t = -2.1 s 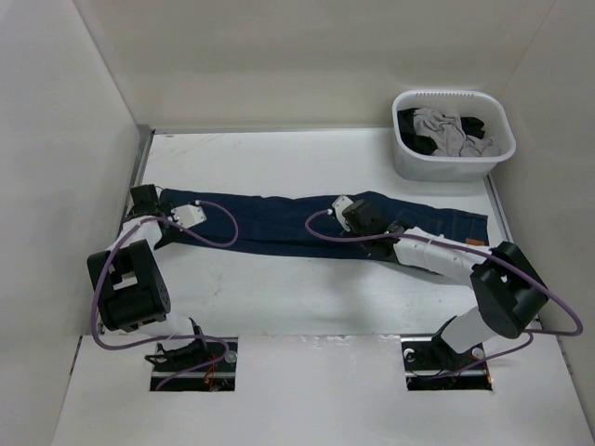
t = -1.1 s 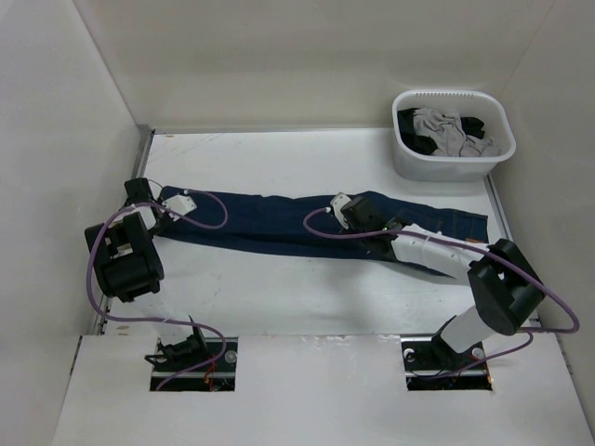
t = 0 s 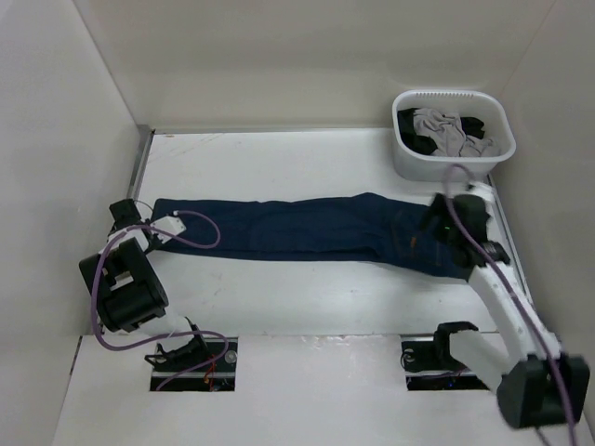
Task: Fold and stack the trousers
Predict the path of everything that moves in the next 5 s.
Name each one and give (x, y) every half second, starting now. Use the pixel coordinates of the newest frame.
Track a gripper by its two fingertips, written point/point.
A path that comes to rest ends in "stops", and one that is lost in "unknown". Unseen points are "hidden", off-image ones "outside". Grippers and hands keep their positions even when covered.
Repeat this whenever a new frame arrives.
dark blue jeans: (330, 232) (330, 232) (330, 232) (341, 229) (343, 229) (342, 227) (332, 230) (312, 239) (293, 247) (283, 250) (279, 250)
robot's left gripper: (135, 248)/(137, 251) (136, 249)/(138, 252) (136, 250)/(137, 252) (135, 250)/(136, 251) (132, 247)/(136, 252) (184, 213)/(190, 224) (178, 218)/(183, 229) (173, 222)/(179, 233) (171, 221)/(177, 232) (168, 218)/(177, 232) (224, 179)/(232, 198)
robot's right gripper: (422, 219)/(452, 232) (474, 259)/(471, 289) (477, 272)/(477, 272) (514, 211)/(514, 211) (486, 226)/(488, 255) (486, 229)/(487, 239) (487, 229)/(487, 229) (403, 185)/(403, 185) (296, 241)/(296, 241) (263, 275)/(275, 264) (351, 229)/(352, 230)

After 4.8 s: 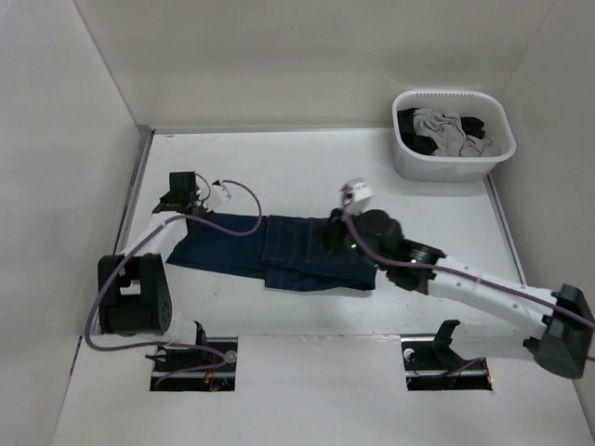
dark blue jeans: (283, 251) (271, 248) (273, 248) (273, 248) (270, 246) (265, 244) (265, 244) (281, 242) (352, 233) (322, 236) (298, 237)
robot's left gripper: (173, 203)/(184, 219) (296, 240)/(300, 257) (300, 251)/(304, 267) (298, 248)/(301, 266) (293, 246)/(296, 264) (286, 244)/(291, 261) (283, 234)/(290, 252) (245, 209)/(258, 226) (239, 218)/(252, 234) (235, 217)/(250, 229) (234, 218)/(245, 225)
robot's right gripper: (312, 230)/(315, 229) (362, 250)/(363, 251) (369, 215)/(369, 215) (363, 225)/(363, 225) (362, 214)/(363, 214) (365, 277)/(365, 277) (369, 248)/(384, 258) (363, 249)/(363, 249) (416, 191)/(416, 191) (307, 217)/(307, 217) (264, 208)/(267, 207)

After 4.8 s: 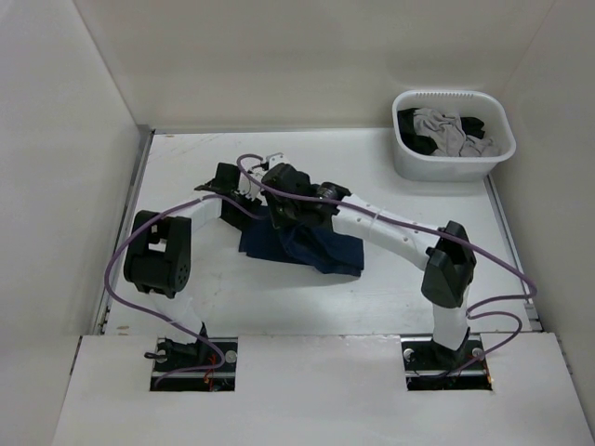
dark blue jeans: (301, 238) (293, 237) (290, 235) (288, 231) (286, 228) (286, 229) (285, 233) (283, 238) stops
robot's left gripper: (235, 218)/(246, 226) (203, 215)/(220, 220) (246, 178)/(262, 193) (245, 201)/(259, 212) (229, 178)/(248, 188) (228, 241)/(245, 248) (233, 258)/(241, 261) (214, 226)/(230, 233) (231, 194)/(242, 202) (235, 202)/(241, 206) (232, 205)/(233, 205)
robot's right gripper: (272, 216)/(272, 216) (227, 218)/(242, 211) (312, 199)/(314, 200) (339, 212)/(339, 212) (332, 209)/(346, 216) (329, 250)/(334, 253) (343, 267)/(347, 269) (326, 195)/(342, 198) (304, 191)/(319, 187) (294, 212)/(305, 207) (306, 206)/(306, 206)

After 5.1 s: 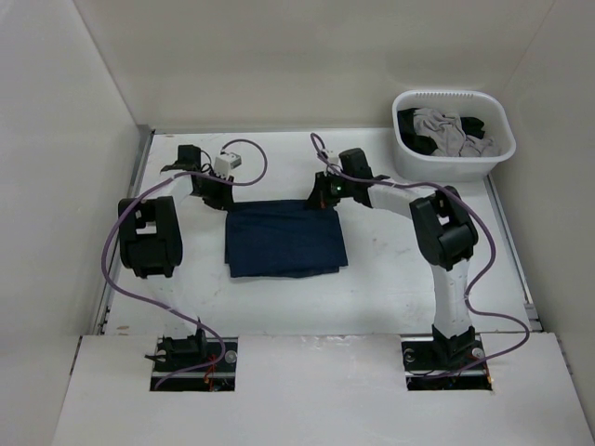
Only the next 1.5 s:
robot's left gripper: (233, 207)/(234, 208) (216, 191)/(229, 196) (177, 159)/(198, 164) (122, 188)/(147, 187)
robot's right gripper: (306, 207)/(306, 207) (315, 193)/(332, 193) (360, 171)/(385, 174) (465, 179)/(493, 198)

